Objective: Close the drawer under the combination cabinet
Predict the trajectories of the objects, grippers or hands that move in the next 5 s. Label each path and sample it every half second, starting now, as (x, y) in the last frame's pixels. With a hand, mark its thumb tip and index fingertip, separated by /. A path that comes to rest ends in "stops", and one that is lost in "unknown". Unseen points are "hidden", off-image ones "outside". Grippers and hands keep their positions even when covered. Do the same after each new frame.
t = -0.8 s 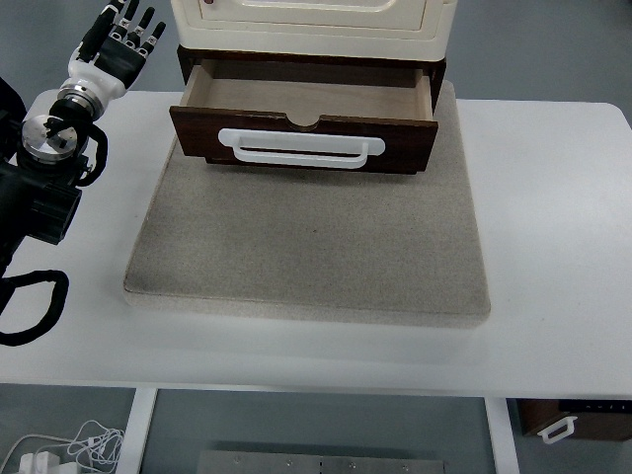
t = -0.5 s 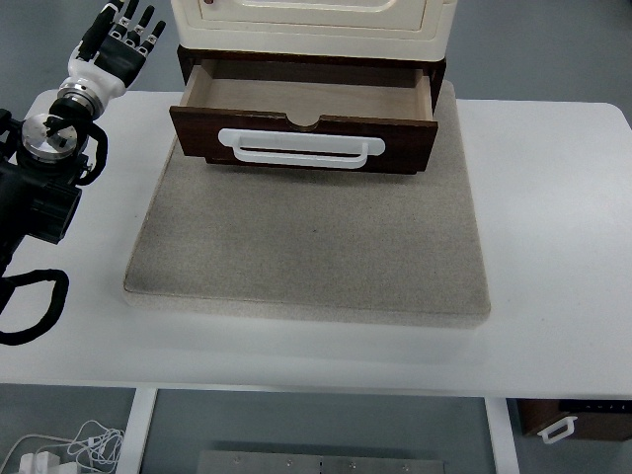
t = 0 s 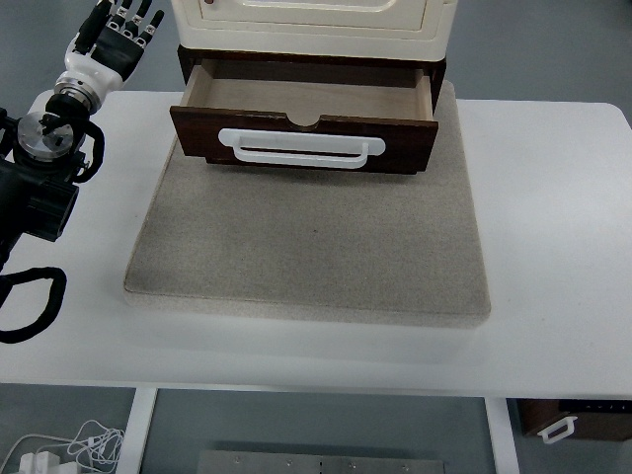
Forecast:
black and white robot hand: (105, 2)/(115, 0) outside outside outside outside outside (462, 259)/(552, 176) (350, 297)/(424, 244) (310, 283)/(371, 235) (298, 260)/(350, 214) (294, 238)/(341, 191)

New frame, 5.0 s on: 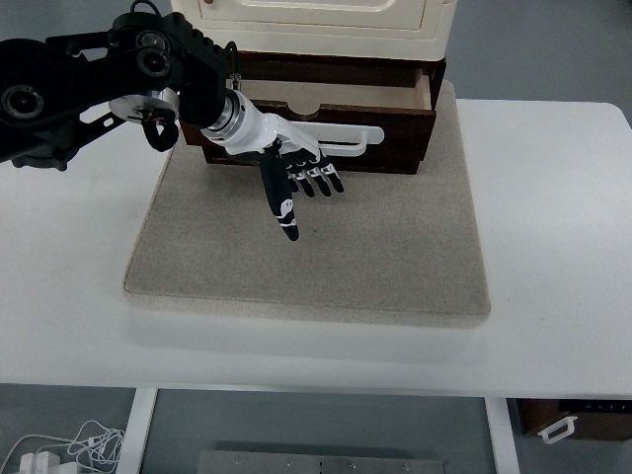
dark wooden drawer with white handle: (306, 113) (307, 109) (308, 104) (310, 100) (310, 97) stops
black and white robot hand: (294, 239)/(342, 192) (293, 227)/(336, 179) (285, 214)/(321, 166) (277, 202)/(308, 154) (271, 190)/(299, 143) (270, 185)/(296, 139) (305, 174)/(342, 122) outside outside outside outside

